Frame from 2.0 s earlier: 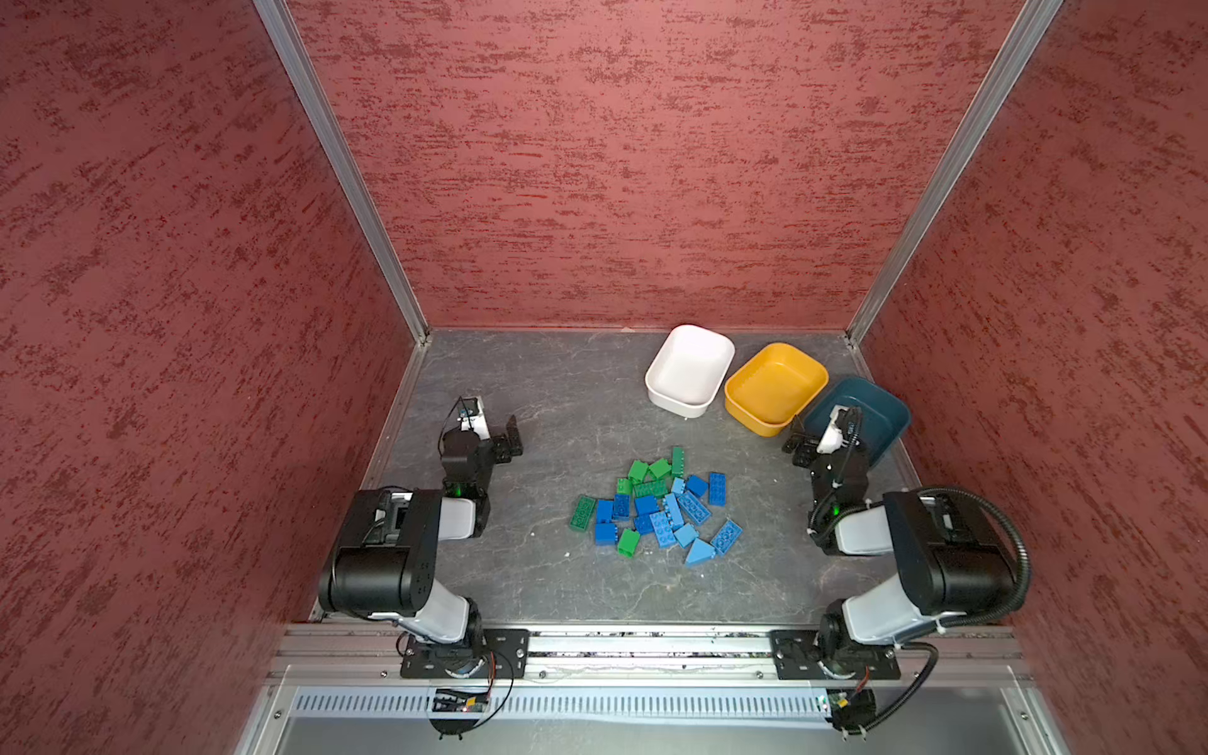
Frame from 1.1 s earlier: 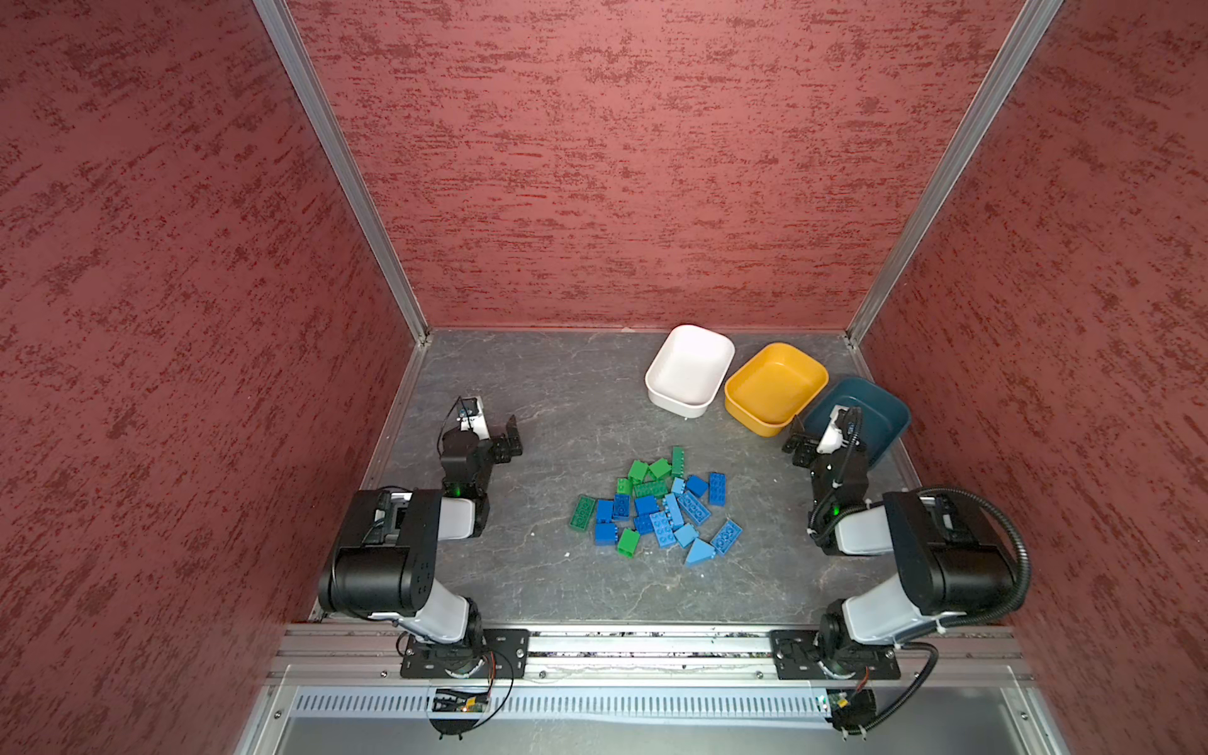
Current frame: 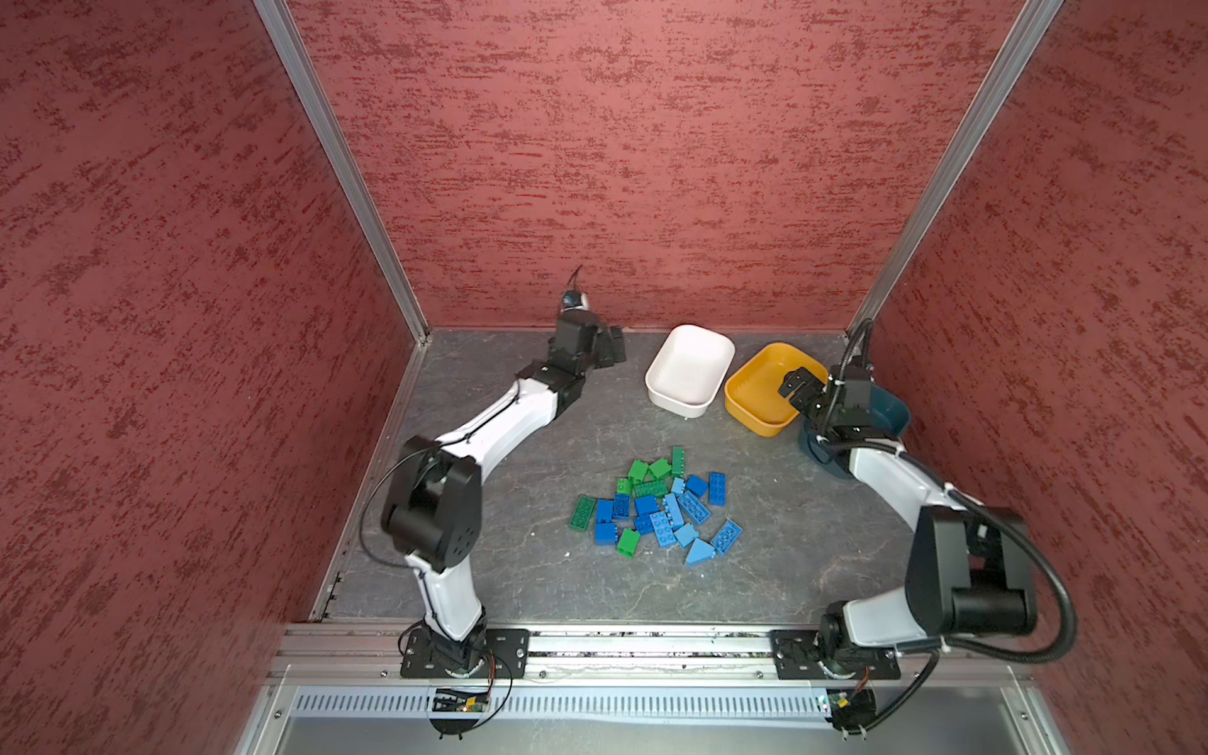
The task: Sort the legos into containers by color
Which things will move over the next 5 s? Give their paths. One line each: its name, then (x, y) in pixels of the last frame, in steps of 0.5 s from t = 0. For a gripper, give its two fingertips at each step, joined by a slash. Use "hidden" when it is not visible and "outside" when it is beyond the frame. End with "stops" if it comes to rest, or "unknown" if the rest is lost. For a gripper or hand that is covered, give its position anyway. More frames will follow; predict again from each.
white bin: (689, 370) (689, 370) (682, 373) (637, 382) (578, 398) (578, 398) (589, 393) stops
yellow bin: (776, 387) (773, 387) (762, 390) (712, 395) (653, 396) (653, 396) (662, 394) stops
teal bin: (855, 427) (852, 426) (837, 421) (784, 404) (721, 385) (721, 385) (727, 383) stops
robot's left gripper: (576, 339)/(618, 332) (685, 383)/(722, 390) (689, 390)/(725, 397) (674, 404)/(710, 409) (606, 426)/(643, 421) (612, 409)/(648, 407) (623, 395)/(659, 395) (606, 403)/(647, 410) (619, 487)/(644, 496) (623, 471)/(645, 478) (625, 474)/(638, 479)
robot's right gripper: (791, 374)/(823, 402) (803, 396)/(834, 420) (792, 406)/(803, 411) (741, 406)/(754, 409) (682, 398)/(695, 400) (687, 389)/(712, 395) (712, 402)/(753, 413) (700, 439)/(738, 450) (688, 460)/(724, 470) stops

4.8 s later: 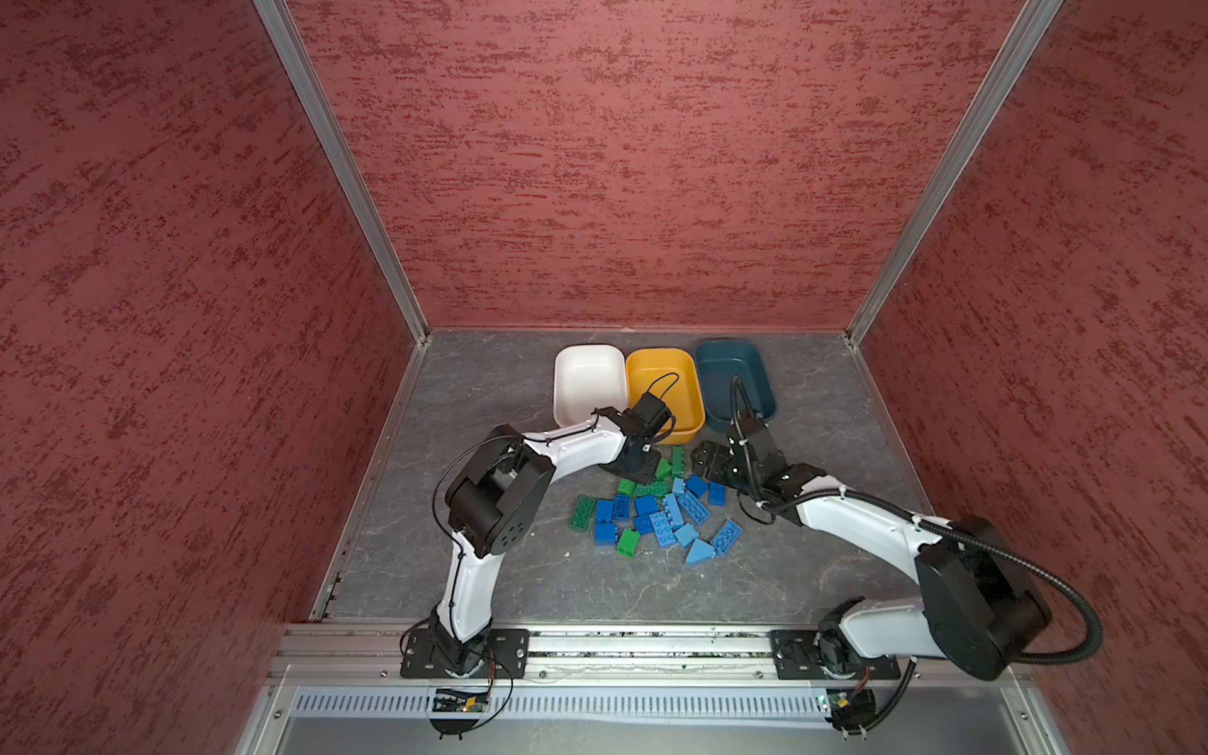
dark blue long brick: (717, 489) (717, 489) (717, 489) hidden hidden (675, 416) (642, 383) stops
robot's left gripper: (632, 471)/(644, 475) (604, 436)/(618, 439) (583, 377)/(596, 376) (577, 380)/(615, 378) (561, 416)/(605, 410) (551, 415)/(596, 405) (541, 418)/(586, 406) (562, 416)/(607, 407) (581, 409)/(626, 404) stops
robot's right gripper: (693, 454)/(730, 467) (692, 448)/(731, 461) (707, 468)/(747, 480) (708, 496)/(736, 499) (714, 494)/(729, 493) (661, 403)/(675, 402) (640, 380)/(660, 380) (662, 406)/(699, 409) (713, 506)/(754, 520) (713, 541)/(747, 553) (719, 529)/(738, 534)

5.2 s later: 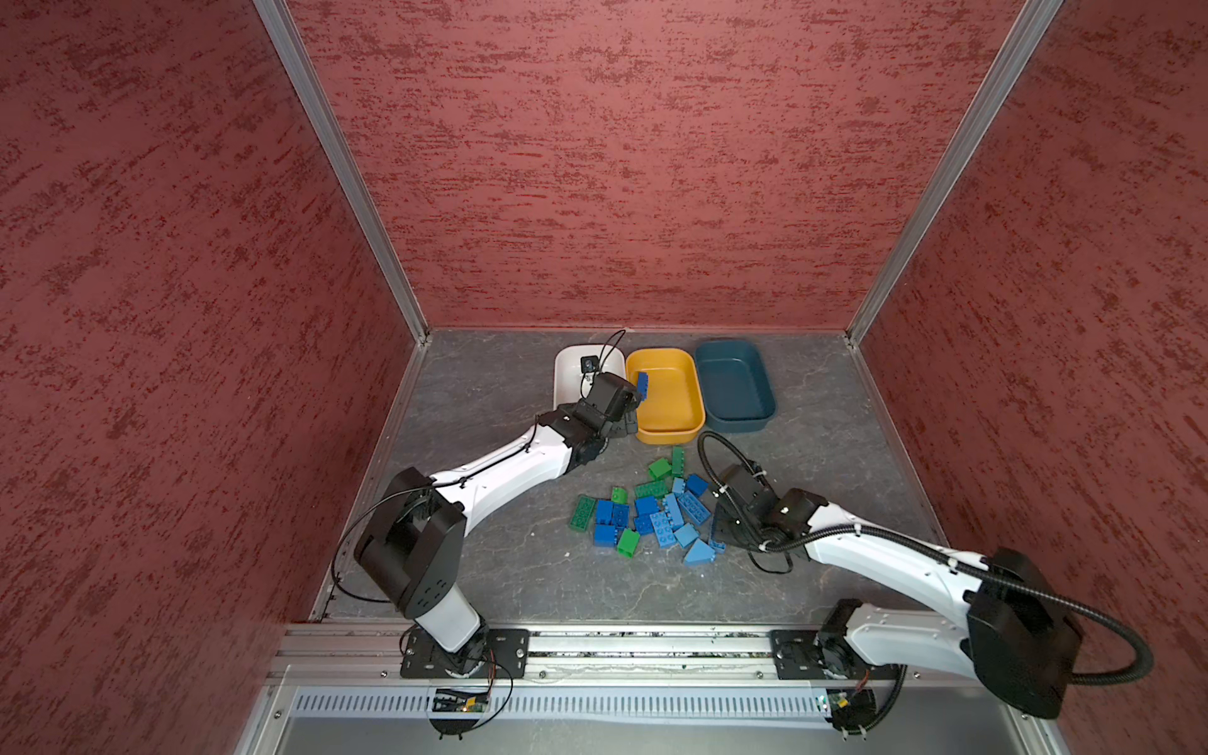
light blue long brick: (723, 536) hidden hidden hidden (713, 379) stops
robot's left gripper: (580, 412)/(625, 407) (579, 413)/(624, 409) (580, 419)/(625, 416) (567, 429)/(613, 428) (550, 454)/(597, 452) (554, 479)/(597, 479) (571, 507)/(597, 510) (573, 518)/(593, 522) (570, 508)/(584, 511) (572, 426)/(587, 425) (581, 372)/(594, 372)
robot's right gripper: (713, 526)/(736, 531) (712, 537)/(728, 540) (734, 419)/(748, 421) (730, 372)/(742, 372) (723, 371)/(749, 373) (755, 398)/(797, 407) (771, 414)/(811, 429) (767, 417)/(806, 434) (764, 417)/(800, 435) (732, 394)/(765, 409) (700, 387)/(733, 399)

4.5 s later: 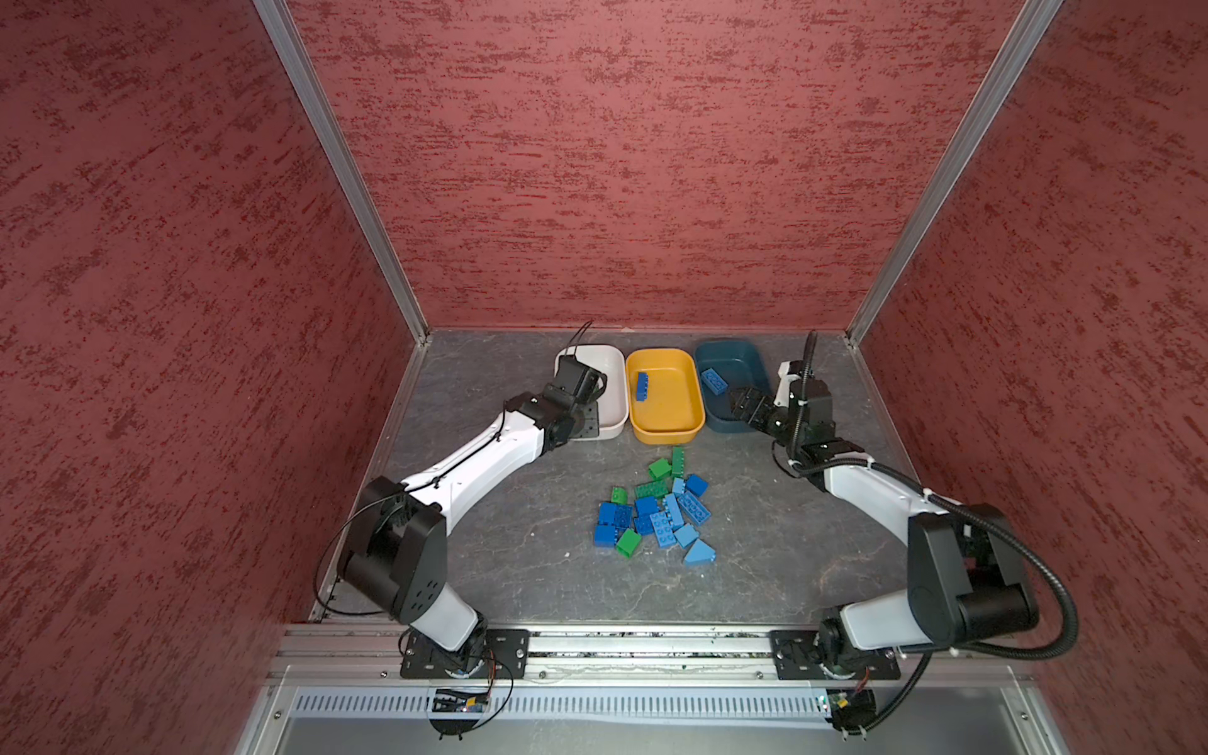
dark green long brick: (678, 461) (678, 461) (678, 461) (678, 461) hidden hidden hidden (621, 425) (589, 404) (585, 409) (583, 417)
robot's left gripper: (573, 419)/(587, 419) (581, 371)/(594, 371) (580, 364)/(608, 361) (576, 390)/(620, 385) (564, 413)/(608, 405) (564, 413)/(607, 404) (564, 412)/(608, 404) (550, 415)/(594, 401) (533, 425)/(575, 407) (528, 429)/(570, 410) (541, 433)/(582, 416)
robot's right gripper: (730, 392)/(763, 407) (699, 387)/(732, 399) (699, 393)/(734, 404) (664, 457)/(702, 458) (676, 456)/(696, 458) (674, 459)/(686, 459) (673, 463)/(683, 462) (620, 426)/(628, 424) (586, 400)/(595, 398) (588, 410)/(613, 404) (608, 431)/(646, 420)

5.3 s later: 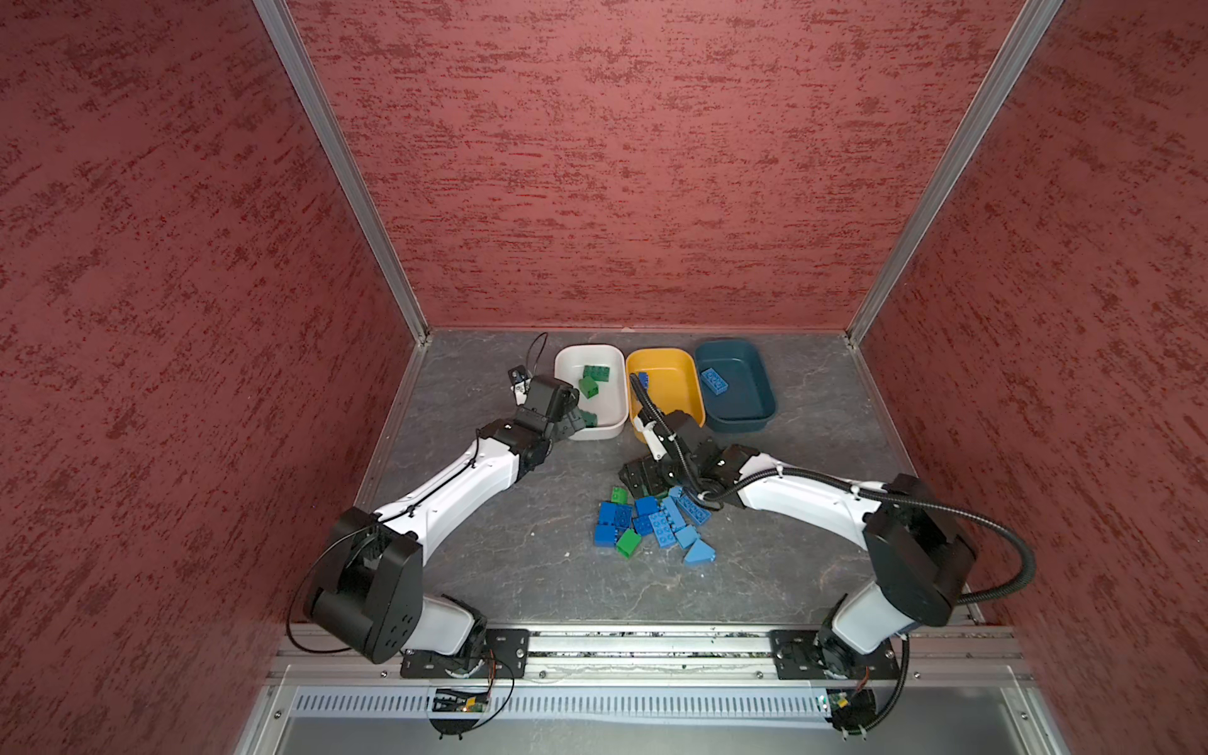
dark blue square brick: (646, 504) hidden hidden hidden (662, 415) (661, 387) hidden hidden (676, 400) stops
robot's left gripper: (528, 427)/(570, 409) (534, 432)/(575, 415) (536, 434)/(577, 416) (539, 433)/(581, 417) (577, 418)/(621, 412) (598, 421)/(640, 414) (593, 420)/(634, 413) (607, 421)/(649, 418) (607, 437)/(652, 439) (599, 435)/(642, 432) (598, 434)/(642, 431)
robot's right gripper: (622, 473)/(660, 457) (640, 499)/(668, 494) (639, 509)/(662, 505) (636, 507)/(654, 502) (648, 438)/(666, 437) (657, 383)/(674, 384) (646, 387)/(667, 385) (663, 406)/(696, 405) (681, 490)/(707, 490) (682, 555)/(715, 549) (681, 562)/(707, 551)

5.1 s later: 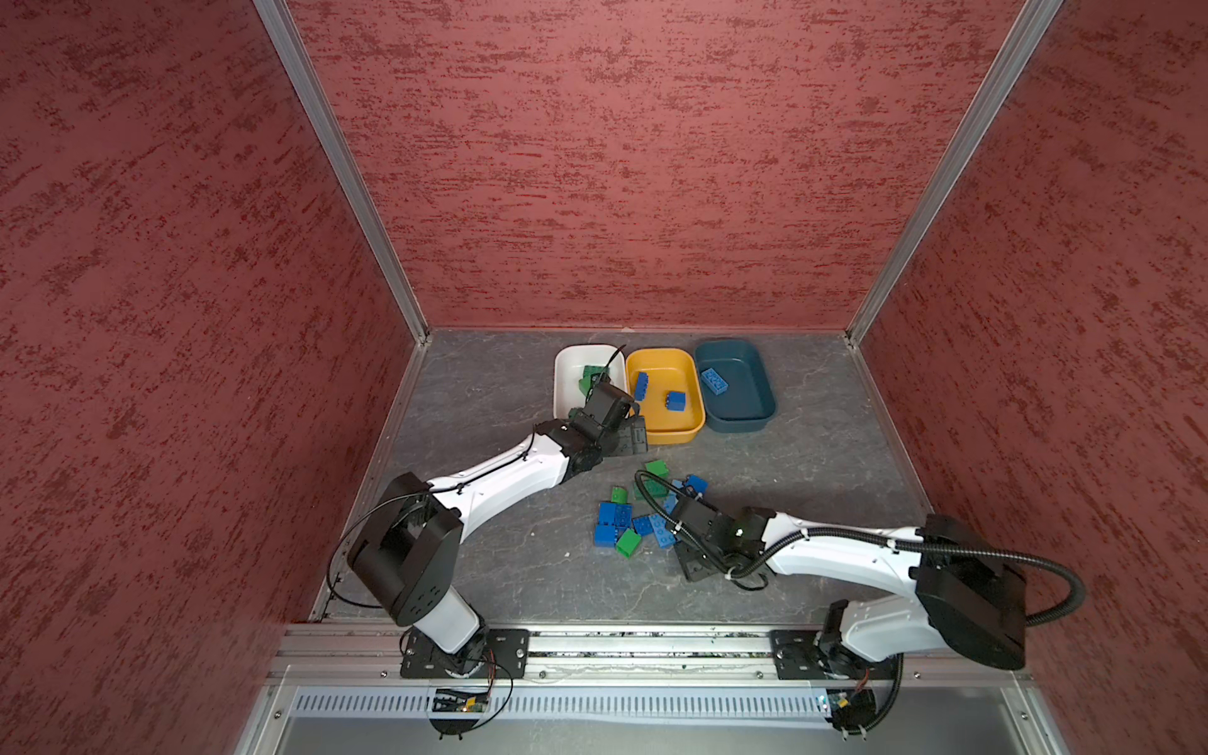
robot's left gripper: (598, 434)/(641, 431) (598, 435)/(642, 434) (599, 444)/(643, 446) (595, 446)/(639, 448) (600, 448)/(644, 453) (636, 455)/(674, 466) (648, 459)/(675, 473) (652, 473)/(672, 484) (655, 473)/(666, 479) (608, 417)/(621, 419) (597, 399)/(618, 398)
robot's right gripper: (682, 562)/(708, 550) (697, 508)/(725, 503) (720, 388)/(744, 394) (709, 398)/(733, 403) (701, 397)/(730, 406) (724, 389)/(765, 402) (726, 389)/(767, 403) (726, 388)/(767, 402) (723, 388)/(764, 402) (717, 385)/(756, 397) (715, 386)/(753, 398)

